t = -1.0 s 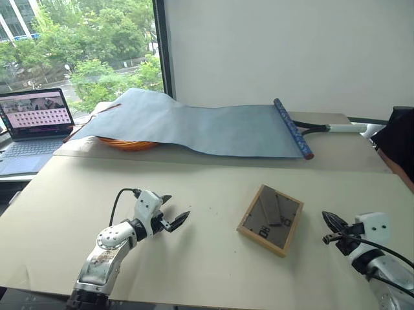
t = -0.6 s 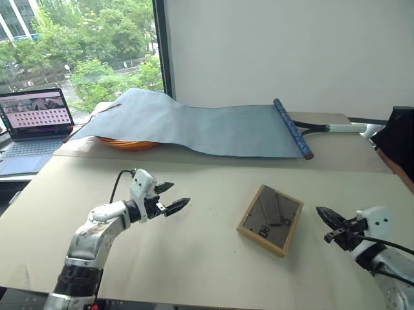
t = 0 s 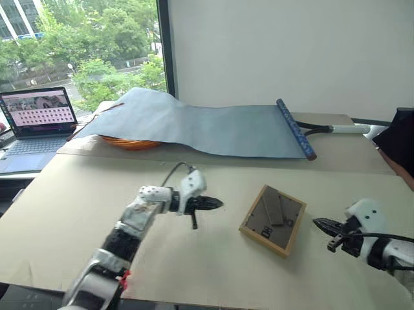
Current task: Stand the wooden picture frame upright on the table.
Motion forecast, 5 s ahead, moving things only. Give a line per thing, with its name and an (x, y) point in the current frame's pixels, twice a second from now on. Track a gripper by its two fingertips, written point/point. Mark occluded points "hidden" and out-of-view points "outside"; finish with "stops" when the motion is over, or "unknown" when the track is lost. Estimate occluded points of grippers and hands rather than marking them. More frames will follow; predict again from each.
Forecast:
wooden picture frame: (273, 220) (259, 212) (234, 217) (236, 218) (236, 218) (237, 216) (235, 208) (227, 199) (227, 203) (226, 200) (217, 191)
left gripper: (224, 204)/(218, 201) (246, 215)/(243, 212) (208, 223)/(205, 221) (185, 209)/(182, 210) (215, 229)/(211, 230) (238, 228)/(232, 231) (233, 222)/(228, 226) (223, 214)/(220, 218) (223, 218)/(219, 221) (221, 215)/(217, 218) (212, 205)/(208, 207)
right gripper: (312, 220)/(315, 219) (280, 214)/(283, 212) (258, 225)/(259, 223) (272, 217)/(274, 215) (270, 223)/(272, 221) (261, 224)/(263, 222) (259, 222)/(261, 220) (252, 190)/(256, 186) (221, 200)/(234, 187) (232, 206)/(241, 187) (269, 187)/(287, 158)

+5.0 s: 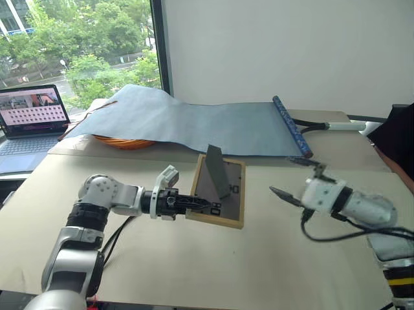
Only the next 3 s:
wooden picture frame: (217, 191) (243, 177) (271, 159) (295, 155) (293, 171) (289, 180) (289, 181)
left gripper: (212, 205)/(208, 207) (207, 201)/(203, 203) (199, 197)/(193, 197) (195, 198)/(189, 195) (198, 200)/(191, 197) (201, 200)/(193, 197) (202, 199)/(193, 195)
right gripper: (269, 187)/(287, 158) (265, 184)/(273, 165) (272, 172)/(280, 162) (283, 171)/(291, 168) (278, 185)/(286, 183) (270, 200)/(280, 197) (265, 212)/(277, 207)

